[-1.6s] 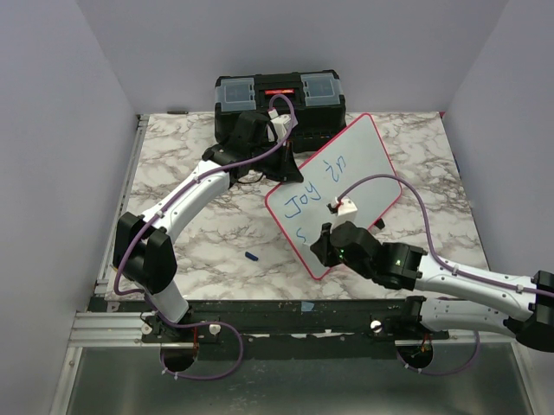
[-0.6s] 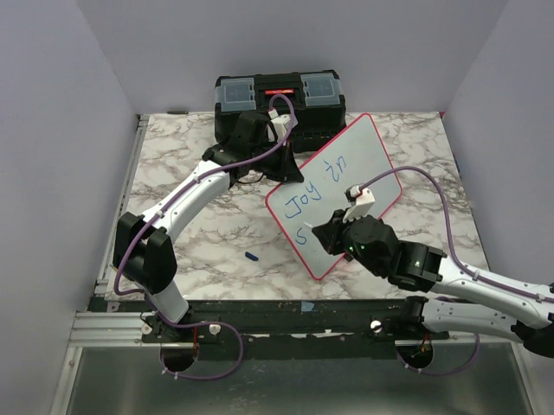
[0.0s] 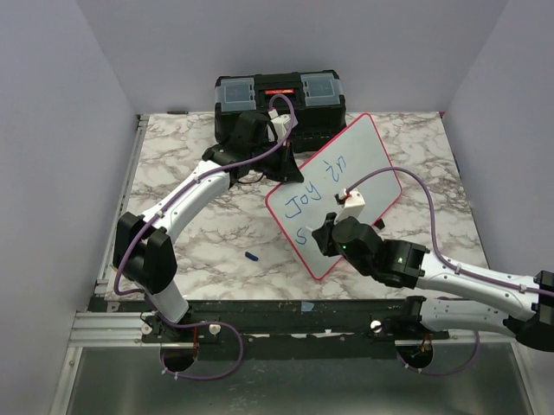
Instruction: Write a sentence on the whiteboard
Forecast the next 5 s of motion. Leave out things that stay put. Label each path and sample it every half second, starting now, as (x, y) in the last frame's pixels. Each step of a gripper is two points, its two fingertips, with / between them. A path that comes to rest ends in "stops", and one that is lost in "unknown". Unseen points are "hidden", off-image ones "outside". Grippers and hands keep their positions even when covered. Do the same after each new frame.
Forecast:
robot's right gripper: (315, 232)/(316, 232) (315, 234)/(316, 234) (317, 238)/(318, 238) (317, 238)/(319, 238) (316, 237)/(318, 237) (314, 230)/(315, 230) (315, 226)/(316, 226) (320, 233)/(321, 233) (319, 232)/(320, 232) (316, 225)/(317, 224) (318, 220)/(319, 220)

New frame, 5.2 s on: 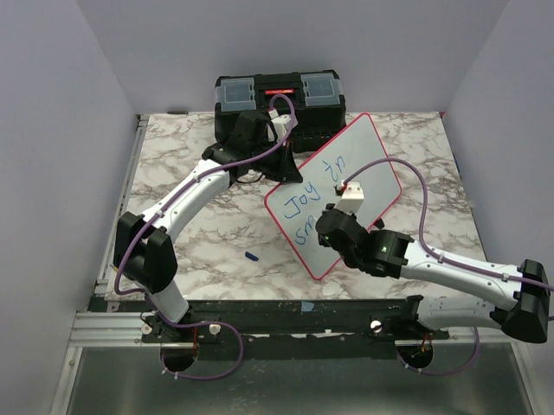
robot's right gripper: (320, 222)/(321, 222) (323, 226)/(324, 226) (326, 221)/(327, 221) (327, 211)/(328, 211) (322, 219)/(323, 218) (324, 219)/(325, 219) (321, 219)/(322, 219) (319, 222)/(320, 221) (321, 224)/(322, 224) (324, 223)/(325, 223) (322, 217)/(324, 217)

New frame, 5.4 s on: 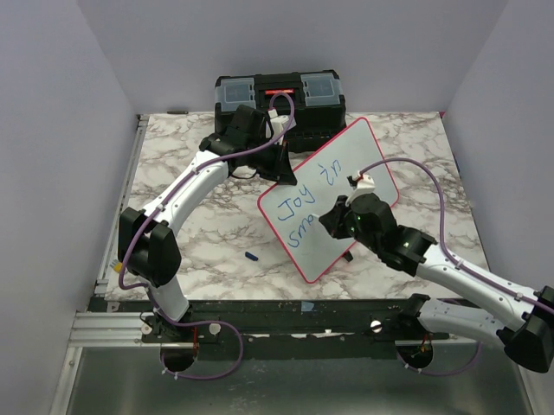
white marker pen: (328, 221) (330, 224) (334, 219) (333, 215) (332, 217) (333, 221) (335, 224) (335, 217) (335, 211) stops
robot's right gripper: (323, 218)/(324, 218) (324, 220)/(326, 220) (329, 218)/(330, 218) (327, 212)/(329, 212) (324, 210)/(326, 210) (327, 217)/(328, 217) (329, 221)/(330, 221) (331, 215)/(332, 215) (331, 207)/(332, 207) stops

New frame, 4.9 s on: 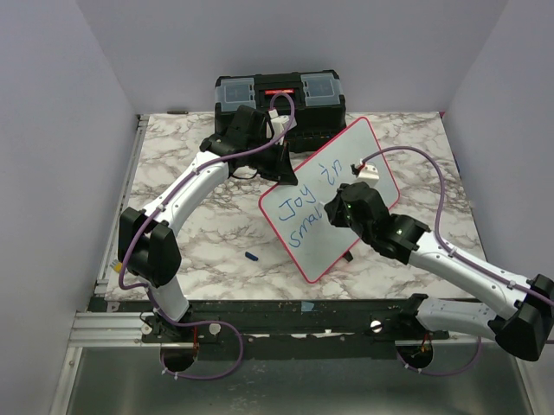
white marker pen: (333, 210) (334, 213) (337, 217) (339, 219) (343, 212) (355, 192) (344, 218) (333, 241) (327, 245) stops
robot's right gripper: (328, 206)/(329, 206) (329, 208)/(330, 208) (331, 213)/(333, 213) (334, 218)/(336, 218) (336, 212)/(337, 212) (351, 189)/(353, 190) (353, 214)/(355, 214) (328, 240)/(329, 239) (317, 247)/(318, 247) stops

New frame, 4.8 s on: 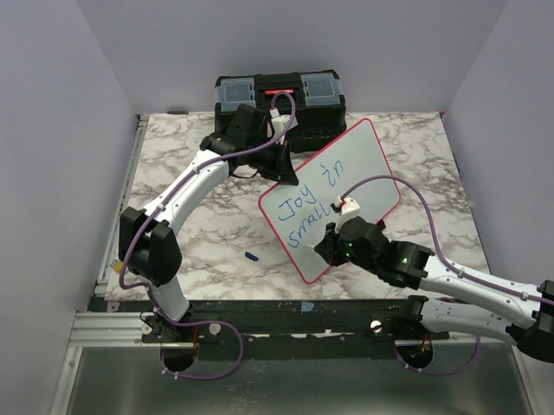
white marker pen: (324, 250) (327, 246) (335, 242) (334, 241) (333, 241) (332, 240) (330, 239) (328, 237) (327, 239) (330, 247) (333, 249)
robot's right gripper: (317, 247)/(319, 247) (321, 243)/(323, 242) (329, 239)/(331, 239) (329, 237)/(331, 237) (320, 240)/(322, 240) (326, 237)/(327, 236) (328, 234)/(329, 234) (322, 233)/(323, 233) (321, 233)/(323, 233) (322, 241)/(323, 241) (328, 250)/(329, 250)

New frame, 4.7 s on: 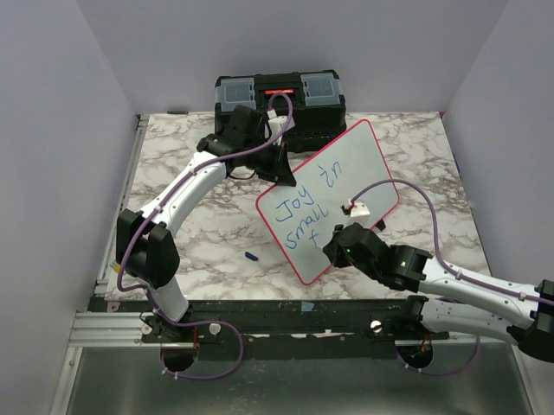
white marker pen: (332, 252) (333, 248) (335, 244) (335, 237) (333, 235) (332, 235) (333, 238) (335, 241) (337, 245) (338, 246) (336, 240)
robot's right gripper: (326, 248)/(327, 248) (327, 249)/(329, 249) (328, 241)/(329, 241) (330, 233)/(331, 233) (328, 231)/(329, 231) (326, 230)/(327, 230) (329, 234)/(330, 234) (333, 245)/(334, 245) (333, 246)/(335, 246) (331, 241)/(333, 241) (330, 234)/(332, 234)

